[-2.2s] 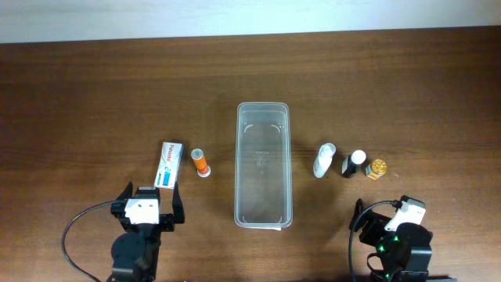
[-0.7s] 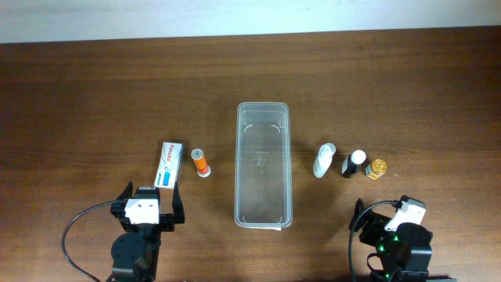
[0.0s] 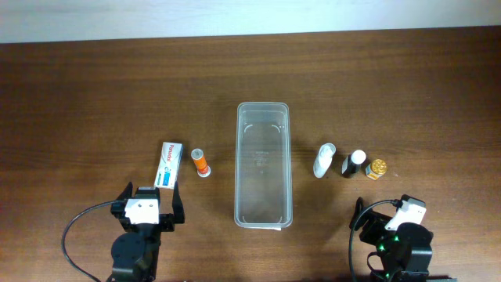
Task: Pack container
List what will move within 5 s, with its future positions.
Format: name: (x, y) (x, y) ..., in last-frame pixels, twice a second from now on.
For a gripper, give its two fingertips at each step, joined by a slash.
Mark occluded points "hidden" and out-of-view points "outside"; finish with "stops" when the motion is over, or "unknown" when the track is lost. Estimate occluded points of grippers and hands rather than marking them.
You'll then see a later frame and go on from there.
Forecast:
white squeeze bottle: (324, 161) (324, 161) (324, 161) (324, 161) (324, 161) (324, 161) (324, 161) (324, 161) (325, 161) hidden (256, 134)
robot's right gripper: (360, 200)/(394, 212) (360, 190)/(394, 200) (372, 173)/(414, 177) (375, 114)/(419, 122) (320, 133)/(358, 134) (318, 147)/(343, 148) (320, 152)/(334, 153) (323, 152)/(329, 152) (319, 135)/(323, 135) (271, 127)/(276, 126) (253, 132)/(257, 132)

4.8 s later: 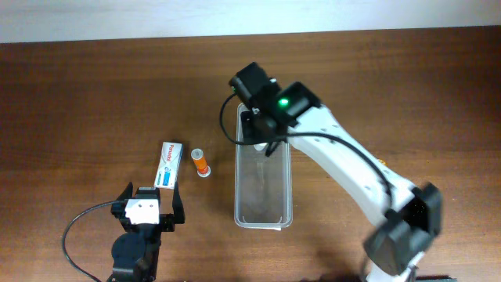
white squeeze bottle: (261, 136) (251, 132) (249, 133) (247, 135) (255, 142) (260, 158) stops
dark bottle with white cap: hidden (353, 164) (353, 164) (353, 164) hidden (353, 164) (353, 164) (352, 164) (349, 161) (346, 156) (346, 156)
robot's right gripper: (257, 131)/(262, 131) (248, 126)/(252, 126) (245, 124)/(253, 124) (241, 121)/(255, 121) (281, 116)/(305, 116) (326, 114)/(355, 119) (339, 151)/(365, 156) (345, 163)/(358, 166) (348, 160)/(354, 162) (349, 148)/(356, 150) (342, 141)/(362, 145)

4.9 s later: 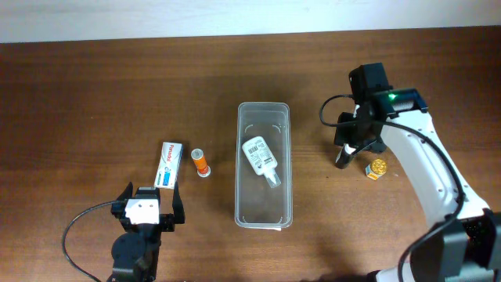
dark bottle with white cap: (346, 156) (346, 156) (346, 156) (346, 156) (346, 156) (334, 138) hidden hidden hidden hidden (268, 128)
robot's right gripper: (341, 139)/(363, 144) (341, 143)/(359, 147) (343, 143)/(359, 147) (347, 146)/(362, 150) (346, 149)/(356, 151) (342, 139)/(347, 140) (285, 122)/(291, 121) (272, 127)/(277, 125) (267, 126)/(288, 120) (367, 116)/(402, 124) (364, 156)/(391, 168)

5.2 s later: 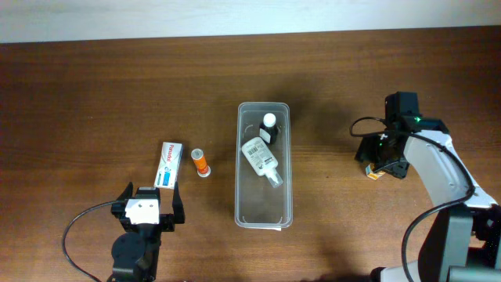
small jar with gold lid: (377, 169) (375, 169) (374, 168) (373, 168) (371, 167) hidden hidden hidden (250, 183) stops
robot's right gripper: (362, 158)/(386, 169) (363, 166)/(380, 174) (366, 167)/(379, 173) (362, 157)/(383, 166) (363, 161)/(377, 167) (366, 167)/(374, 170) (330, 131)/(340, 132) (262, 161)/(272, 158) (244, 175)/(258, 171) (250, 160)/(276, 155) (372, 106)/(410, 127)

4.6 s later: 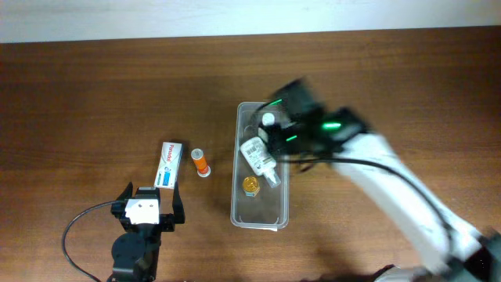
robot's left gripper: (133, 184)/(175, 184) (133, 184)/(175, 184) (133, 184)/(175, 184) (141, 179)/(182, 181) (114, 143)/(162, 139) (129, 154)/(173, 152) (130, 160)/(173, 158) stops
robot's right gripper: (275, 136)/(307, 136) (381, 109)/(418, 132) stops

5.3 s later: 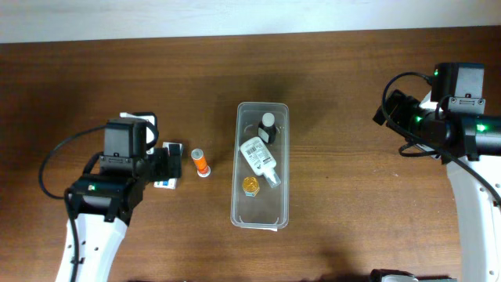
orange tube: (200, 163) (200, 163) (200, 163) (200, 163) (201, 164) (207, 123) (244, 121) (248, 124) stops
robot's left gripper: (131, 154)/(174, 152) (164, 142)/(195, 143) (192, 147)/(215, 152) (189, 151)/(206, 155) (194, 152)/(202, 154) (195, 110)/(205, 112) (237, 107)/(247, 111) (250, 108)/(258, 111) (239, 105)/(260, 115) (161, 121)/(199, 127) (148, 170)/(185, 165)

